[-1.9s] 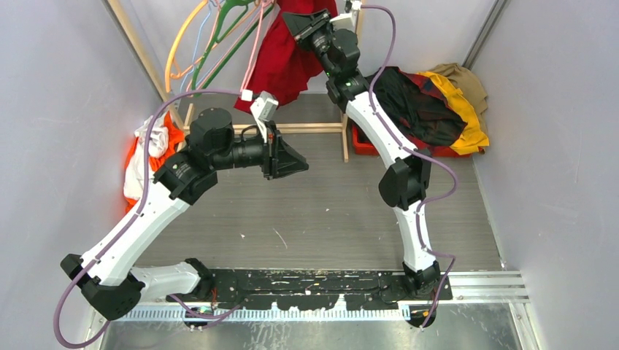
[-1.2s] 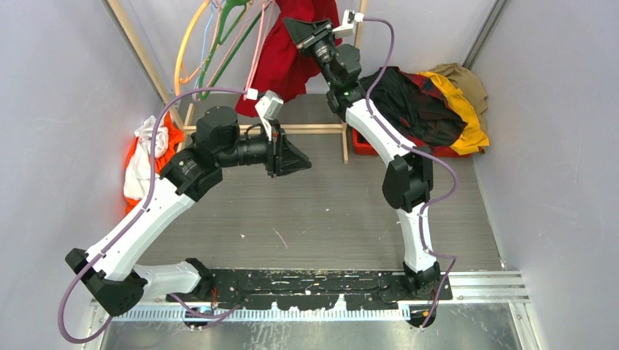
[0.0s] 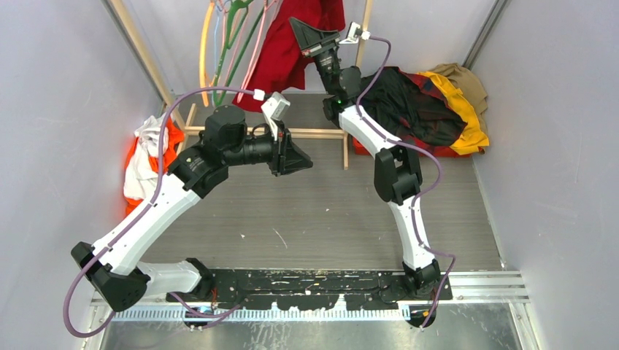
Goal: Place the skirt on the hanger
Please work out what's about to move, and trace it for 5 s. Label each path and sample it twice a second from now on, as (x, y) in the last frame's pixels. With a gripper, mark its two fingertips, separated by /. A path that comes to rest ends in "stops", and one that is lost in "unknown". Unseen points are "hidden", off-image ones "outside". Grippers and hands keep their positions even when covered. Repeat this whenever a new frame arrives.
solid red skirt: (290, 46) (293, 49) (298, 53) (309, 60) (320, 67) (327, 79) (341, 96) stops
pink wire hanger: (256, 43) (265, 43) (272, 44) (276, 46) (281, 48) (280, 50) (280, 51) (278, 51) (280, 51) stops
green plastic hanger: (236, 44) (237, 46) (237, 46) (239, 46) (240, 46) (240, 46) (244, 46) (245, 45) (248, 45) stops
yellow hanger: (206, 46) (209, 47) (212, 47) (217, 47) (221, 47) (222, 46) (229, 45) (233, 45) (230, 45) (233, 45) (235, 45)
robot's left gripper: (311, 160)/(313, 162) (307, 156)/(309, 159) (305, 157)/(307, 159) (301, 157)/(303, 160) (295, 161)/(298, 164) (286, 158)/(295, 167) (276, 154)/(297, 171) (262, 153)/(283, 171) (259, 168)/(280, 184) (257, 178)/(279, 190) (256, 188)/(280, 197)
robot's right gripper: (291, 18)/(291, 19) (290, 20)/(290, 20) (293, 42)/(294, 42) (301, 51)/(303, 52) (318, 65)/(336, 71) (322, 61)/(348, 67) (357, 50)/(387, 57) (390, 78)/(421, 88) (384, 116)/(414, 125) (386, 153)/(415, 164) (407, 149)/(436, 166)

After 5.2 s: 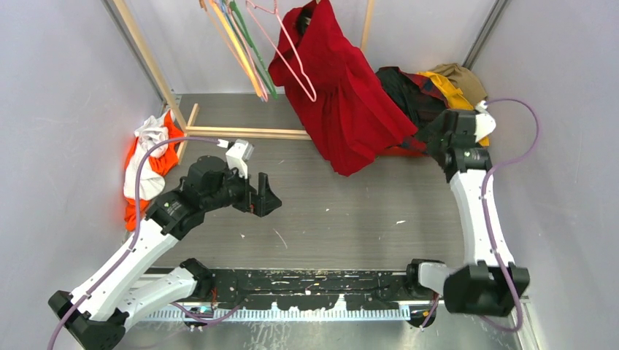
solid red skirt: (339, 95) (338, 95) (336, 95) (334, 95) (334, 95) (332, 94) (328, 93) (322, 91) (318, 90) (314, 87) (309, 82)
red and black plaid skirt: (414, 108) (414, 108) (414, 108) (414, 106) (414, 101) (422, 112) (437, 134) (430, 183) (398, 177) (359, 166) (322, 187)
robot's right gripper: (424, 138)/(445, 159) (441, 91)/(452, 107) (388, 117)/(403, 130) (390, 128)/(405, 140) (405, 109)/(405, 109) (467, 69)/(468, 69) (475, 100)/(475, 101) (470, 127)/(470, 127) (415, 86)/(415, 86) (382, 51)/(382, 51) (302, 149)/(302, 149)

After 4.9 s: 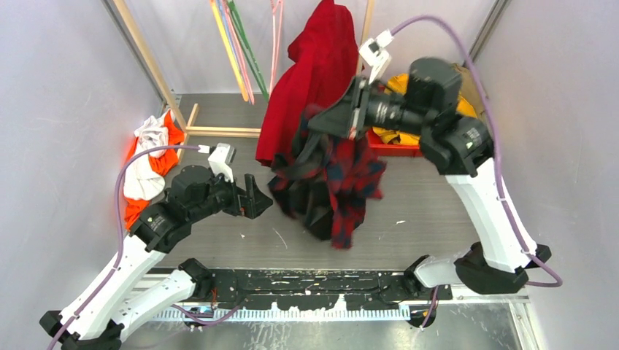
solid red skirt: (309, 82) (309, 82) (310, 83) (310, 83) (307, 75) (305, 67) (303, 62) stops
red and black plaid skirt: (327, 179) (303, 223) stops
pink wire hanger: (276, 50) (276, 48) (274, 48) (273, 48) (265, 42) (257, 36) stops
green plastic hanger: (248, 45) (239, 47) (238, 47) (237, 46) (233, 42) (229, 38) (227, 34) stops
yellow hanger: (228, 45) (223, 47) (217, 48) (209, 48) (202, 42) (195, 36) (189, 32) stops
robot's left gripper: (247, 193)/(271, 199) (246, 193)/(271, 199) (244, 194)/(268, 200) (241, 196)/(266, 203) (239, 196)/(264, 203) (237, 199)/(262, 205) (237, 199)/(262, 205) (239, 203)/(264, 209) (241, 203)/(267, 208) (248, 210)/(274, 212) (275, 228)/(296, 231)
robot's right gripper: (309, 123)/(309, 123) (317, 167)/(340, 162) (381, 81)/(386, 82) (352, 117)/(358, 120) (344, 108)/(347, 110) (341, 84)/(344, 87) (346, 110)/(360, 118) (326, 108)/(343, 110) (316, 121)/(331, 121) (318, 163)/(331, 161) (324, 214)/(345, 209)

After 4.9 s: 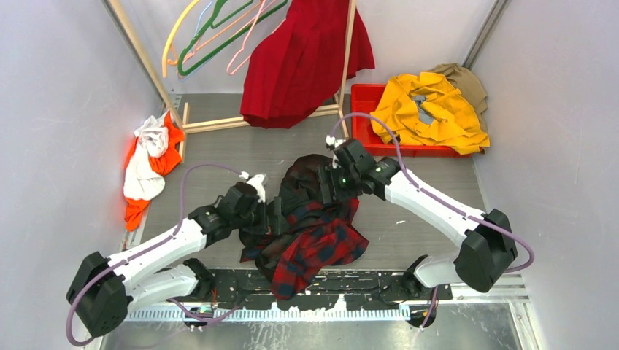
red and black plaid skirt: (305, 224) (305, 224) (307, 219) (349, 186) (362, 196) (322, 213) (322, 221) (321, 222) (319, 221) stops
robot's left gripper: (267, 226)/(291, 227) (293, 228)/(294, 228) (286, 202)/(288, 202) (277, 191)/(288, 195) (266, 193)/(277, 198) (253, 206)/(263, 209) (273, 205)/(284, 208) (284, 189)/(301, 195) (279, 181)/(280, 181) (262, 160)/(263, 161) (257, 165)/(258, 166)
robot's right gripper: (319, 200)/(339, 195) (321, 220)/(333, 218) (327, 174)/(327, 174) (358, 119)/(358, 119) (322, 134)/(323, 134) (257, 189)/(276, 174) (309, 189)/(332, 181) (326, 192)/(350, 187) (331, 199)/(352, 196) (307, 226)/(328, 215) (295, 223)/(315, 210)

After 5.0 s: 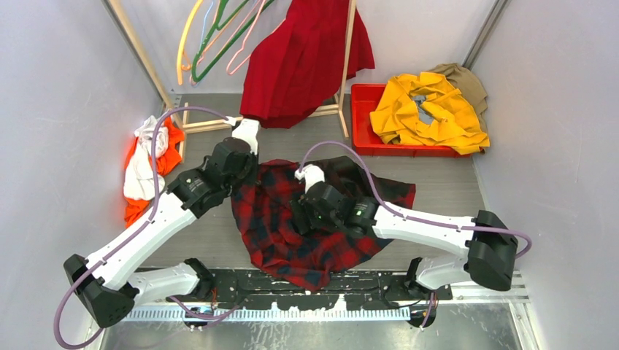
red and black plaid skirt: (315, 219) (315, 219) (312, 217) (310, 212) (314, 212) (321, 211) (327, 211) (325, 210) stops
robot's left gripper: (256, 166)/(257, 166) (253, 166)/(254, 166) (245, 166)/(246, 166) (231, 141)/(232, 141) (223, 134)/(224, 134) (252, 178)/(253, 178) (284, 223)/(285, 224) (298, 237)/(310, 246) (296, 236)/(296, 236) (282, 223)/(282, 223) (265, 216)/(266, 216)
robot's right gripper: (296, 219)/(316, 207) (293, 214)/(311, 205) (302, 186)/(303, 186) (306, 167)/(306, 167) (315, 160)/(315, 160) (326, 130)/(341, 128) (340, 164)/(356, 162) (342, 207)/(361, 207) (336, 220)/(352, 219) (340, 223)/(359, 223) (339, 218)/(358, 218)

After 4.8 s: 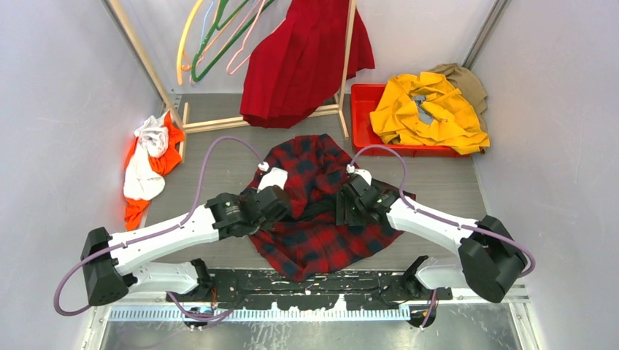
red and black plaid skirt: (323, 207) (322, 207) (322, 207) (322, 207) (322, 208) (306, 185) (292, 185) (283, 189) (279, 191) stops
robot's left gripper: (267, 214)/(268, 214) (264, 215)/(264, 215) (263, 214)/(263, 215) (262, 214)/(263, 214) (261, 210)/(262, 210) (257, 138)/(258, 139) (244, 158)/(244, 158) (250, 212)/(251, 212) stops
robot's right gripper: (339, 220)/(357, 220) (339, 205)/(359, 206) (339, 207)/(354, 208) (339, 210)/(351, 210) (346, 194)/(348, 194) (345, 145)/(347, 145) (337, 153)/(362, 153) (334, 200)/(350, 200) (301, 199)/(318, 192) (297, 197)/(313, 187) (299, 204)/(314, 193)

